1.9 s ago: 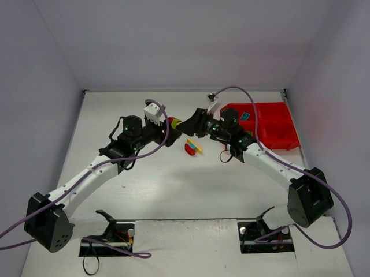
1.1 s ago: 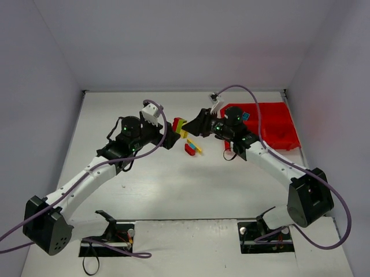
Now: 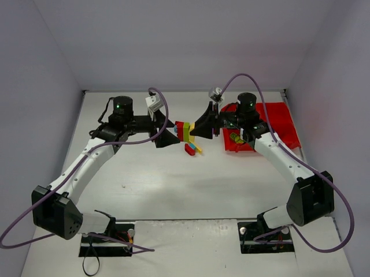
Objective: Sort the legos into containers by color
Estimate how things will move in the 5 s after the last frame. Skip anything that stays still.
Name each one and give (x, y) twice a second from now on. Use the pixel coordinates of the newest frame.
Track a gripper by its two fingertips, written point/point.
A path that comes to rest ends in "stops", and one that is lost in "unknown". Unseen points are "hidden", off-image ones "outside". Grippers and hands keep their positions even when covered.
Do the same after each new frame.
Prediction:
small yellow lego brick: (192, 132) (192, 133) (191, 134) (194, 133) (216, 123) (264, 109) (270, 113) (269, 117) hidden (268, 117) (268, 117)
lime green lego brick: (186, 132) (186, 133) (185, 134) (185, 136) (182, 137) (174, 135) (172, 134) (174, 135) (176, 140) (177, 145) (177, 146)
red lego brick: (180, 132) (180, 132) (179, 134) (179, 136) (176, 138) (170, 136) (168, 135) (169, 136) (171, 140) (172, 145) (172, 146)
robot's left gripper: (175, 126)/(180, 140) (183, 130)/(187, 142) (186, 133)/(187, 138) (185, 134)/(186, 139) (181, 134)/(183, 139) (172, 132)/(175, 136) (169, 131)/(173, 134) (172, 134)/(175, 138) (176, 138)/(178, 142) (177, 143)/(179, 148) (177, 145)/(178, 150)
robot's right gripper: (190, 132)/(191, 127) (190, 133)/(191, 128) (188, 135)/(189, 129) (191, 134)/(192, 128) (214, 118)/(217, 114) (266, 103)/(273, 104) (273, 104)/(279, 107) (265, 105)/(276, 109) (219, 108)/(228, 104) (188, 137)/(189, 127) (177, 145)/(177, 137)

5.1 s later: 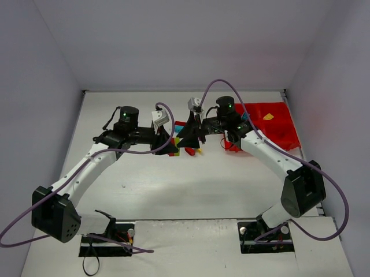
lime green lego brick: (177, 147) (176, 147) (178, 146) (182, 143) (187, 141) (193, 139) (204, 133) (225, 126) (242, 128) (246, 132) (246, 134)
red lego brick: (172, 147) (172, 147) (173, 147) (176, 144) (177, 144) (178, 144) (176, 142) (172, 139) (169, 137) stops
robot's left gripper: (177, 145)/(178, 150) (177, 145)/(178, 150) (175, 142)/(178, 151) (175, 142)/(178, 150) (177, 145)/(178, 149) (179, 144)/(180, 149) (177, 142)/(179, 147) (171, 137)/(174, 142) (168, 138)/(171, 142) stops
robot's right gripper: (177, 145)/(176, 137) (176, 147)/(175, 140) (177, 147)/(176, 141) (181, 143)/(180, 138) (181, 144)/(180, 138) (193, 139)/(193, 134) (203, 129)/(205, 125) (223, 121)/(229, 120) (242, 121)/(250, 121) (244, 125)/(251, 125) (244, 127)/(251, 128)

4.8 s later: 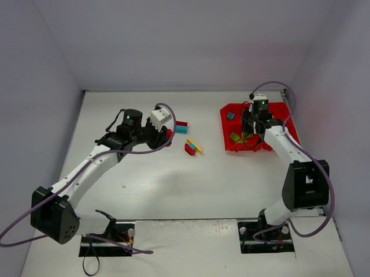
lime green lego brick: (246, 134) (245, 134) (237, 137) (236, 137) hidden hidden hidden hidden (236, 137) stops
red lego brick: (168, 137) (168, 137) (169, 137) (170, 136) (172, 136) (172, 135) (174, 135) (184, 132) hidden hidden (269, 136)
robot's left gripper: (167, 138)/(170, 142) (167, 138)/(170, 142) (167, 138)/(171, 142) (170, 136)/(173, 141) (169, 136)/(173, 140) (169, 136)/(172, 141) (167, 137)/(170, 142) (161, 131)/(173, 145) (152, 128)/(167, 138) (148, 126)/(165, 134) (149, 126)/(165, 134)
robot's right gripper: (244, 127)/(251, 128) (243, 127)/(252, 128) (237, 124)/(249, 125) (195, 125)/(204, 122) (172, 132)/(180, 129) (168, 134)/(175, 132) (167, 134)/(171, 133) (196, 119)/(200, 119) (280, 112)/(284, 114) (277, 125)/(282, 127) (245, 117)/(254, 119)

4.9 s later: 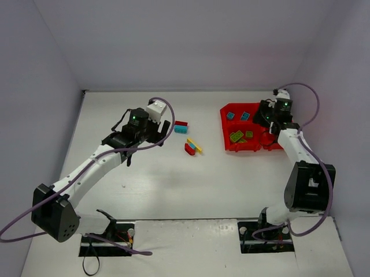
long yellow lego plate: (195, 145) (195, 145) (195, 145) (194, 144) (194, 137) (189, 126) (187, 123) (186, 122) (187, 121) (186, 122) (190, 122)
small blue lego brick: (192, 147) (192, 147) (192, 147) (192, 145) (193, 138) (188, 129) (187, 126) (186, 124) (186, 124) (186, 125) (186, 130)
rounded red lego brick: (190, 149) (190, 149) (190, 149) (190, 149) (190, 141) (184, 132) (183, 128) (182, 127) (183, 126) (182, 128) (181, 131)
robot's left gripper: (149, 126)/(165, 134) (150, 127)/(166, 135) (151, 128)/(167, 136) (151, 129)/(167, 136) (150, 127)/(167, 130) (170, 123)/(183, 124) (175, 126)/(188, 126) (180, 127)/(185, 127) (182, 127)/(186, 126) (181, 128)/(185, 128) (180, 131)/(185, 131)
robot's right gripper: (254, 118)/(264, 121) (201, 140)/(209, 137) (198, 152)/(206, 148) (198, 151)/(202, 149) (198, 145)/(200, 144) (191, 133)/(194, 131) (189, 134)/(192, 132) (189, 132)/(192, 130) (190, 131)/(193, 129) (191, 131)/(194, 129) (195, 130)/(198, 128)

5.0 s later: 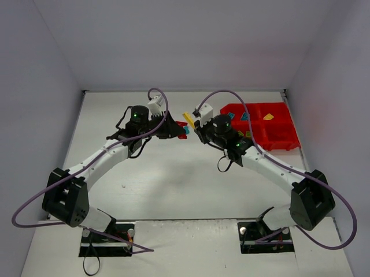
long yellow lego plate: (190, 122) (234, 102) (269, 113) (271, 114) (272, 116) (272, 116) (272, 116) (272, 116) (272, 116) hidden hidden
small blue lego brick: (186, 130) (183, 129) (174, 131) (173, 134) (173, 137) (172, 138) (170, 138) (171, 136) (184, 132) (215, 113) (233, 115)
rounded red lego brick: (181, 132) (179, 131) (169, 133) (168, 136) (168, 138) (166, 140) (165, 140) (164, 139) (165, 140) (165, 137) (165, 136)
robot's left gripper: (180, 131)/(185, 131) (177, 130)/(181, 130) (167, 130)/(172, 133) (167, 131)/(171, 135) (169, 134)/(173, 139) (167, 136)/(170, 142) (166, 135)/(170, 141) (166, 135)/(169, 141) (167, 136)/(170, 142) (166, 134)/(169, 140) (164, 133)/(168, 138)
robot's right gripper: (195, 130)/(198, 128) (236, 115)/(239, 115) (268, 111)/(271, 113) (266, 111)/(274, 116) (230, 100)/(241, 102) (184, 127)/(189, 125) (171, 139)/(173, 136) (170, 139)/(171, 138) (187, 132)/(188, 131) (215, 115)/(220, 115) (230, 108)/(236, 108)

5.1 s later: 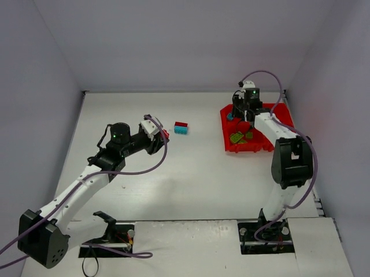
rounded red lego brick: (165, 136) (166, 137) (168, 141) (168, 143) (169, 145) hidden hidden hidden hidden (268, 141) (268, 141)
robot's left gripper: (164, 133)/(168, 138) (167, 134)/(170, 140) (170, 138)/(173, 145) (169, 141)/(172, 147) (169, 142)/(172, 148) (169, 142)/(172, 148) (165, 136)/(173, 151) (159, 129)/(172, 142) (151, 127)/(167, 136) (151, 128)/(168, 135) (166, 125)/(182, 127)
robot's right gripper: (233, 111)/(239, 111) (231, 110)/(243, 110) (189, 123)/(199, 118) (175, 135)/(184, 129) (168, 142)/(176, 137) (164, 145)/(170, 142) (170, 143)/(174, 141) (237, 110)/(243, 111) (276, 122)/(281, 124) (266, 122)/(279, 127) (254, 119)/(268, 124)

